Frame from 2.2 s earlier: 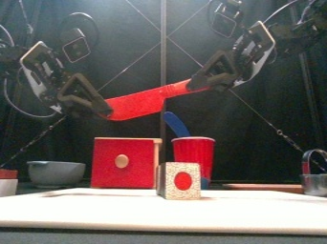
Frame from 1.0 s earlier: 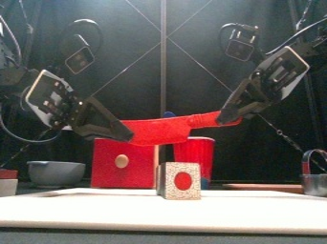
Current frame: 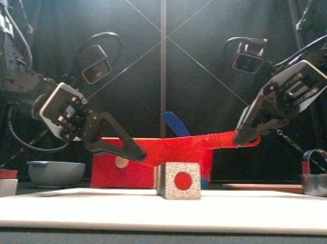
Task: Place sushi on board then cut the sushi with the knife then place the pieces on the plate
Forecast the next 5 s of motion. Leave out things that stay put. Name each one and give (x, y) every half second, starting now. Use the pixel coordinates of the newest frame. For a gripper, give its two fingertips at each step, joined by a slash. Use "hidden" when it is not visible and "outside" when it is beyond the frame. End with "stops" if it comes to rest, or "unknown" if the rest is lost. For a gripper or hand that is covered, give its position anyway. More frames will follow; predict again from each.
red plastic knife: (190, 148) (190, 156) (189, 172) (190, 168) (192, 159) (194, 150) (197, 175) (197, 146) (200, 142) (204, 160) (202, 154)
robot's left gripper: (132, 143)/(131, 142) (130, 152)/(129, 151) (125, 171)/(124, 172) (131, 140)/(129, 139) (132, 137)/(129, 136) (131, 147)/(129, 146) (129, 164)/(127, 164) (135, 122)/(133, 120) (134, 134)/(131, 132) (132, 156)/(129, 156) (134, 154)/(130, 153)
robot's right gripper: (238, 134)/(237, 134) (240, 142)/(239, 143) (241, 162)/(240, 162) (237, 139)/(236, 140) (240, 130)/(239, 130) (242, 137)/(240, 138) (247, 159)/(246, 159) (246, 124)/(245, 125) (255, 135)/(254, 136) (260, 146)/(258, 147) (262, 153)/(260, 154)

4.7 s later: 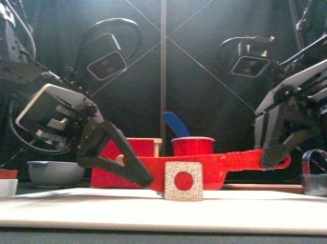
red plastic knife: (205, 169) (200, 144) (190, 138) (188, 145) (188, 148) (189, 149) (190, 151) (190, 150) (188, 152) (186, 164) (185, 170)
robot's left gripper: (132, 164)/(129, 164) (136, 126)/(133, 124) (136, 131)/(135, 130) (134, 142)/(133, 143) (134, 143)/(133, 143) (134, 142)/(132, 143) (132, 149)/(130, 150) (132, 146)/(130, 147) (130, 155)/(128, 157) (126, 169)/(124, 171) (129, 156)/(127, 158)
robot's right gripper: (264, 155)/(262, 156) (254, 128)/(252, 129) (234, 123)/(232, 123) (236, 132)/(235, 133) (237, 134)/(236, 134) (238, 135)/(237, 135) (241, 142)/(239, 143) (238, 134)/(237, 134) (239, 140)/(238, 141) (240, 161)/(238, 162) (232, 149)/(231, 149)

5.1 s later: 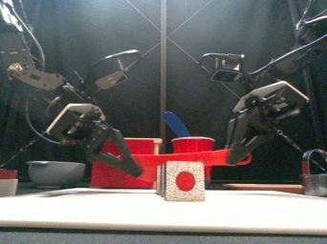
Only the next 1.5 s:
red plastic knife: (185, 165) (196, 129) (227, 110) (250, 102)
robot's left gripper: (131, 145)/(129, 146) (141, 110)/(139, 108) (147, 88)/(149, 83) (141, 93)/(142, 89)
robot's right gripper: (232, 140)/(231, 140) (246, 109)/(245, 110) (288, 97)/(287, 99) (319, 93)/(320, 95)

